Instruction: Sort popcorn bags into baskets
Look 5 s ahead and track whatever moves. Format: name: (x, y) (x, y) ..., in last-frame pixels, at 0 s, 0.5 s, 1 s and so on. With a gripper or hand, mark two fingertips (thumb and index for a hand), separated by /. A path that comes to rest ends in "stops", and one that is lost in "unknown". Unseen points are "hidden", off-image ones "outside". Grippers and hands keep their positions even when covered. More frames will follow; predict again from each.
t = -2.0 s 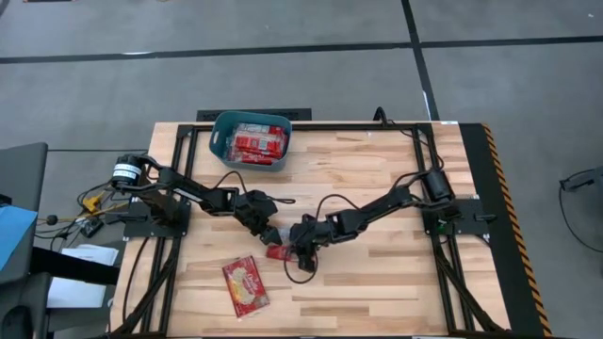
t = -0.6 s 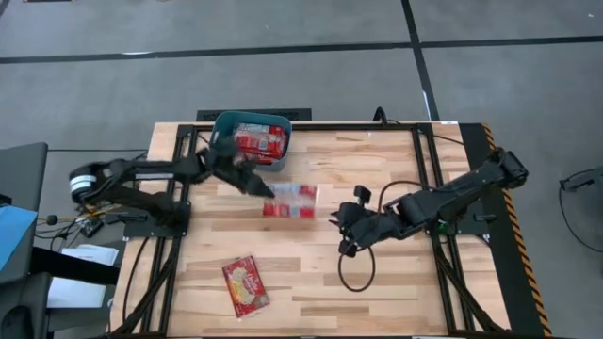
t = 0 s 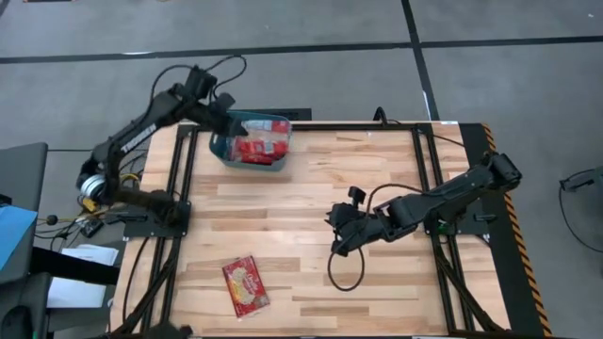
red popcorn bag with yellow picture: (246, 286) (246, 286) (246, 286) (246, 286) (246, 286) (246, 287) (249, 281) (258, 248) (264, 227) stops
robot's left gripper: (248, 132)/(248, 132) (240, 130)/(240, 130) (238, 125)/(242, 125) (235, 118)/(244, 119) (226, 166)/(235, 173) (217, 165)/(227, 172) (217, 165)/(227, 173) (216, 172)/(226, 180) (229, 191)/(239, 197) (240, 196)/(249, 203) (249, 207)/(256, 214)
robot's right gripper: (325, 221)/(327, 214) (327, 223)/(329, 216) (326, 219)/(328, 212) (323, 219)/(325, 213) (284, 242)/(284, 234) (249, 271)/(246, 264) (251, 268)/(250, 263) (260, 227)/(260, 221) (263, 231)/(263, 224) (274, 248)/(274, 241) (280, 243)/(280, 237)

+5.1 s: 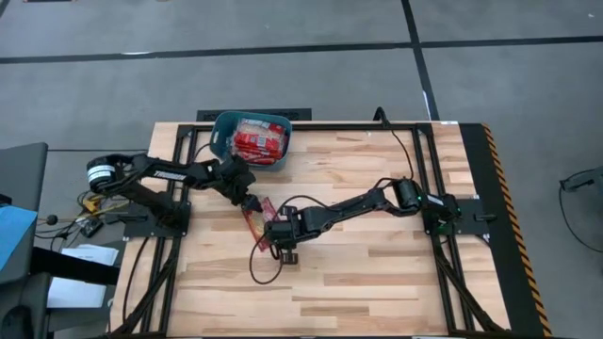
red popcorn bag with yellow picture: (265, 224) (266, 219) (266, 215) (265, 163) (261, 137) (259, 131) stops
robot's left gripper: (251, 209)/(259, 215) (251, 219)/(256, 223) (259, 219)/(260, 220) (259, 160)/(259, 160) (248, 125)/(249, 125) (249, 122)/(249, 121) (245, 119)/(251, 117) (241, 116)/(248, 112) (236, 105)/(242, 101) (237, 103)/(240, 111) (242, 146)/(240, 158)
robot's right gripper: (280, 241)/(280, 235) (279, 240)/(280, 234) (295, 244)/(295, 238) (310, 227)/(311, 220) (315, 226)/(317, 219) (319, 227)/(320, 220) (319, 229)/(320, 221) (319, 230)/(321, 223) (321, 231)/(322, 224) (337, 194)/(338, 185) (381, 159)/(382, 153)

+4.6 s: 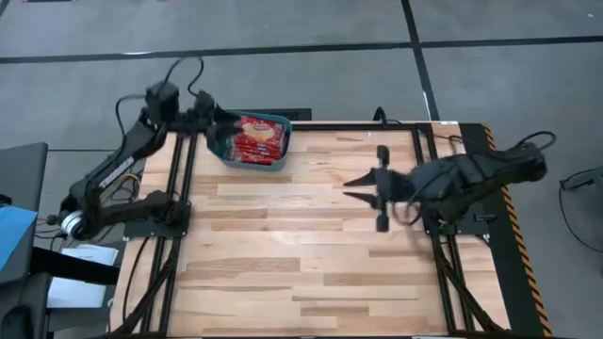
human hand: outside outside outside outside outside outside outside outside outside (3, 327)/(16, 320) (7, 313)/(31, 304)
robot's left gripper: (240, 111)/(242, 122) (245, 156)/(244, 169) (209, 156)/(210, 171) (230, 170)/(229, 182) (234, 184)/(236, 196) stops
robot's right gripper: (343, 192)/(343, 182) (392, 152)/(393, 146) (417, 145)/(418, 141) (395, 160)/(397, 156) (383, 172)/(384, 167) stops

